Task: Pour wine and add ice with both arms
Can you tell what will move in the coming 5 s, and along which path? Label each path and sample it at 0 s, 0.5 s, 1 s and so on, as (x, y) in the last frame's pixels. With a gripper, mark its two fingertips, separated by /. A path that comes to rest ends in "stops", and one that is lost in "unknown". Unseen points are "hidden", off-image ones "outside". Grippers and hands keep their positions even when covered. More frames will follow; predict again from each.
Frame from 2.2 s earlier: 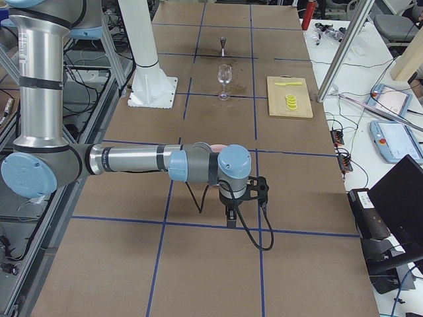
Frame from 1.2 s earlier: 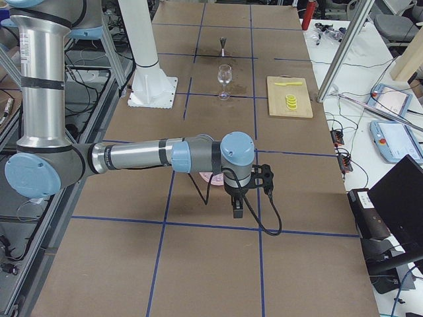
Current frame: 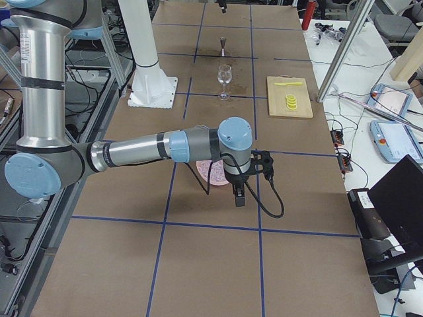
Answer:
robot's left gripper: (225, 9)/(224, 13) (220, 16)/(219, 20) (220, 18)/(219, 22) (216, 23)/(215, 28) (213, 25)/(213, 30) (211, 28)/(213, 32) (211, 32)/(213, 35) (210, 34)/(212, 40) (211, 35)/(212, 42) (213, 37)/(213, 43) (214, 38)/(214, 44)
robot's right gripper: (236, 179)/(240, 202) (237, 174)/(240, 197) (239, 170)/(240, 193) (239, 169)/(241, 191) (239, 167)/(241, 190) (239, 164)/(241, 187) (240, 162)/(241, 184) (239, 161)/(241, 184) (239, 161)/(241, 183) stops

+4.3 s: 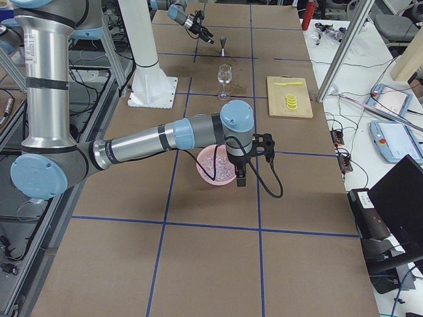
robot's left gripper: (212, 37)/(213, 43) (213, 37)/(214, 44) (215, 40)/(215, 47) (216, 42)/(216, 49) (217, 43)/(218, 50) (220, 44)/(221, 51) (222, 45)/(223, 52) (225, 45)/(226, 51) stops
robot's right gripper: (239, 161)/(241, 183) (240, 159)/(242, 181) (240, 155)/(243, 177) (240, 153)/(244, 174) (240, 152)/(244, 173) (240, 148)/(243, 169) (239, 142)/(240, 163) stops

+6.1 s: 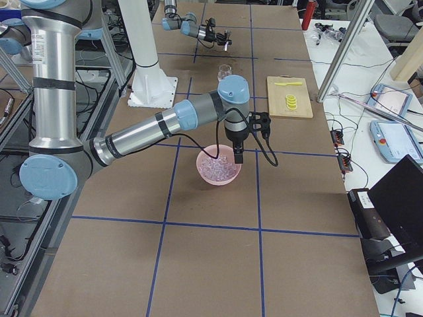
steel jigger: (227, 41) (230, 37) (234, 33) (235, 33) (235, 34) (235, 40) (232, 45) (230, 49) (227, 51) stops
robot's left gripper: (231, 42)/(231, 43) (237, 35)/(237, 36) (240, 34)/(240, 36) (240, 34)/(240, 36) (240, 36)/(240, 38) (241, 43)/(240, 45) (240, 48)/(239, 50) (235, 52)/(234, 55) stops
robot's right gripper: (239, 141)/(240, 162) (238, 141)/(239, 162) (238, 143)/(239, 163) (238, 142)/(238, 162) (238, 135)/(237, 154) (237, 132)/(236, 151) (237, 132)/(235, 150) (236, 130)/(235, 149) (235, 129)/(234, 147) (233, 131)/(232, 149) (228, 135)/(226, 152)

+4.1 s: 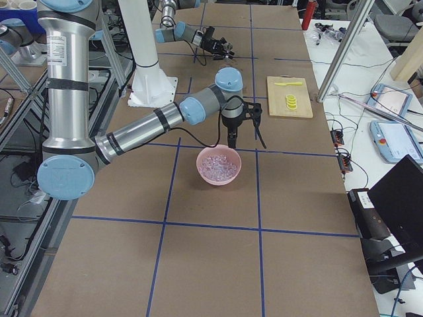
robot's left gripper: (233, 55)/(232, 58) (234, 55)/(233, 58) (235, 52)/(234, 56) (236, 51)/(234, 55) (236, 51)/(234, 54) (236, 49)/(235, 53) (236, 48)/(235, 51) (236, 49)/(235, 53) (235, 50)/(234, 53) (235, 49)/(234, 53) (235, 45)/(234, 49)
robot's right gripper: (235, 129)/(233, 147) (232, 131)/(231, 149) (228, 135)/(226, 153) stops

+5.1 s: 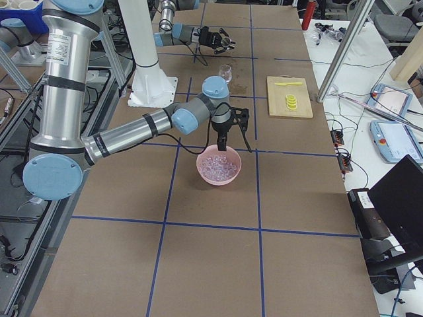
steel jigger: (225, 45) (229, 43) (232, 41) (234, 37) (234, 30) (232, 25) (231, 22) (231, 23) stops
robot's left gripper: (235, 44)/(234, 48) (236, 43)/(236, 47) (241, 41)/(240, 44) (242, 40)/(241, 43) (240, 32)/(239, 34) (238, 27)/(237, 29) (236, 24)/(236, 27) (236, 25)/(236, 27) (236, 26)/(236, 28) stops
robot's right gripper: (226, 132)/(224, 150) (226, 132)/(224, 150) (226, 132)/(224, 150) (225, 132)/(224, 150) (225, 133)/(223, 150) (220, 141)/(219, 158) (220, 147)/(220, 164) (221, 151)/(222, 167) (221, 154)/(222, 170) (220, 156)/(221, 171) (220, 158)/(220, 171)

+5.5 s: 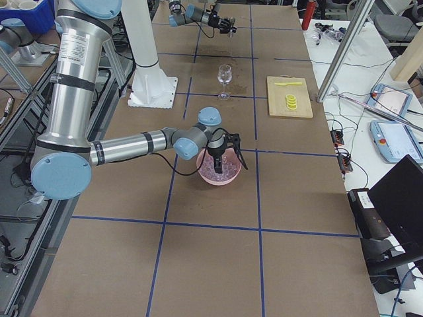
steel jigger: (231, 27) (231, 27) (231, 28) (231, 29) (229, 35) (227, 40) (225, 44) stops
clear ice cube: (219, 172) (219, 170) (219, 165) (220, 158) (222, 151) (224, 144) (225, 140) stops
robot's left gripper: (236, 29)/(235, 31) (236, 30)/(235, 32) (236, 30)/(235, 32) (235, 31)/(235, 33) (234, 36)/(233, 38) (231, 42)/(231, 43) (230, 45)/(230, 47) (230, 46)/(229, 47) stops
robot's right gripper: (220, 160)/(220, 172) (220, 163)/(220, 171) (219, 162)/(219, 166) (221, 154)/(222, 158) (225, 147)/(225, 151) (227, 140)/(227, 144) (227, 136)/(227, 140) stops

